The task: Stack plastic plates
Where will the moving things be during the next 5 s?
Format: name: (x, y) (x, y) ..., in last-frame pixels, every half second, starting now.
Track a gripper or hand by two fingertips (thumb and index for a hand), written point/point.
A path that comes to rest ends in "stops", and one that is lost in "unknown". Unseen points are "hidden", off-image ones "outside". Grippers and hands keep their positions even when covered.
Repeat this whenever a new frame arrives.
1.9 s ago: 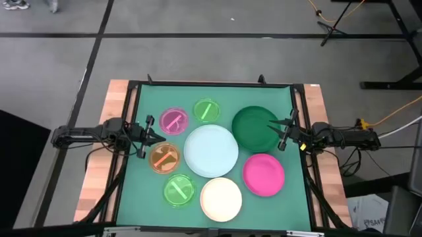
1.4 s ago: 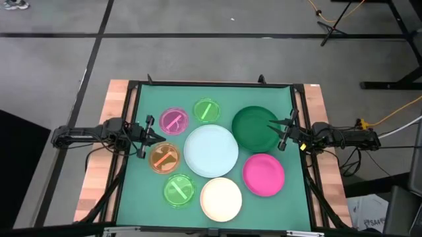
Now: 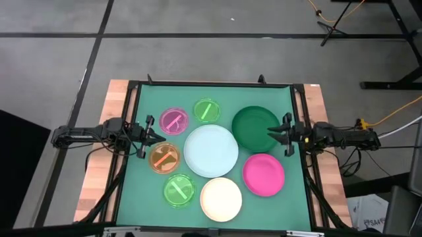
dark green plate: (256, 129) (256, 129) (256, 129) (256, 129) (256, 129) (256, 129) (256, 129) (256, 129) (254, 128) (252, 126) (246, 116)
hand on the left: outside outside outside outside outside outside outside outside (28, 1)/(24, 3) outside (49, 18)/(50, 26)
robot's right gripper: (268, 133)/(268, 129) (274, 118)/(275, 112) (275, 109)/(280, 102) (269, 98)/(276, 93) (263, 98)/(270, 94) (262, 106)/(268, 101) (260, 110)/(266, 105) (260, 114)/(264, 110) (261, 112)/(263, 111) (261, 111)/(261, 111) (258, 98)/(258, 98)

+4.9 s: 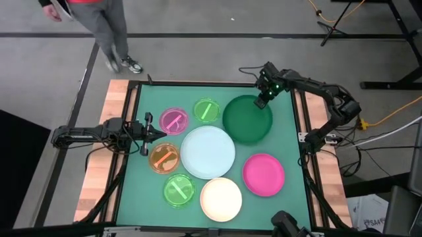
dark green plate: (247, 119) (243, 105) (235, 111) (224, 131) (216, 145) (211, 149) (210, 151) (209, 153) stops
hand on the left: (60, 18)/(57, 21) (6, 20)/(22, 43) (111, 25)/(113, 32) (92, 7)/(90, 13) (90, 12)/(90, 18) (89, 13)/(88, 19) stops
robot's right gripper: (259, 101)/(259, 101) (255, 86)/(255, 86) (245, 91)/(245, 91) (230, 107)/(230, 107) (222, 119)/(222, 119) (216, 124)/(216, 124) (213, 131)/(213, 131) (213, 130)/(213, 130) (213, 131)/(214, 129) (214, 129)/(214, 127) (216, 129)/(217, 127)

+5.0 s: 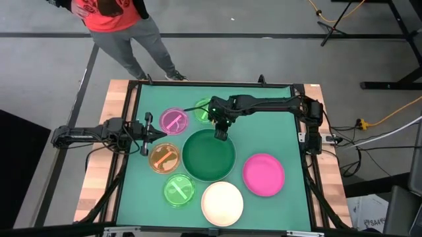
hand on the left: (87, 12)/(85, 18) (87, 13)/(85, 19) (88, 15)/(86, 21) (88, 15)/(86, 22) (87, 14)/(86, 21) (83, 31)/(80, 37) (78, 49)/(73, 54) (78, 33)/(74, 39) (63, 35)/(59, 40) (51, 56)/(45, 62) (66, 81)/(60, 88)
hand on the right: outside outside outside outside outside outside (137, 5)/(139, 9) outside (95, 3)/(97, 8) (92, 13)/(94, 18) outside
robot's right gripper: (216, 129)/(217, 127) (223, 129)/(224, 127) (245, 137)/(245, 134) (266, 142)/(267, 139) (272, 150)/(272, 147) (273, 156)/(273, 153) (273, 158)/(274, 156) (271, 157)/(271, 154) (270, 159)/(271, 156) stops

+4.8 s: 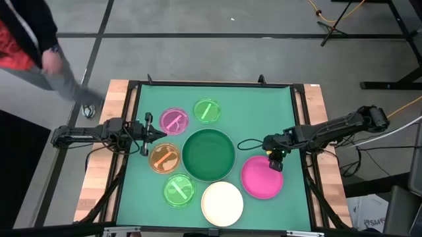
bright pink plate: (262, 177) (263, 175) (258, 177) (253, 178) (247, 180) (233, 175) (218, 152) (213, 149) stops
hand on the left: (61, 68)/(54, 74) (74, 101)/(69, 109) outside outside outside outside outside outside outside outside outside
robot's right gripper: (268, 160)/(269, 158) (268, 162)/(269, 160) (268, 161)/(268, 161) (261, 161)/(261, 161) (250, 158)/(250, 158) (237, 152)/(237, 152) (227, 132)/(227, 132) (221, 128)/(221, 128) (220, 133)/(220, 133) stops

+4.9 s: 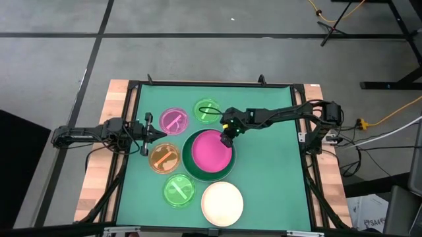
robot's left gripper: (167, 135)/(167, 135) (166, 135)/(166, 135) (166, 133)/(166, 133) (162, 128)/(162, 130) (166, 128)/(164, 134) (201, 156)/(198, 162) (214, 192)/(211, 198) (209, 204)/(206, 210) (206, 203)/(202, 208) stops
robot's right gripper: (221, 135)/(221, 135) (221, 135)/(221, 135) (220, 136)/(222, 134) (221, 134)/(223, 131) (232, 133)/(233, 130) (241, 141)/(242, 137) stops

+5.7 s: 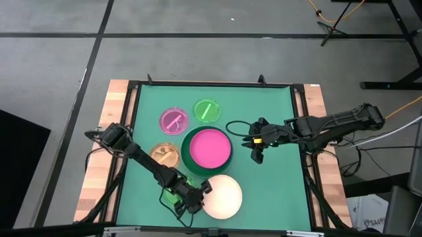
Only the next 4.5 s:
cream plate: (222, 197) (222, 193) (225, 190) (224, 175) (218, 151) (212, 140) (208, 142) stops
robot's left gripper: (204, 205)/(203, 206) (207, 208)/(207, 208) (210, 208)/(210, 208) (211, 194)/(211, 194) (209, 167)/(209, 167) (206, 158)/(206, 158) (203, 159)/(203, 160) stops

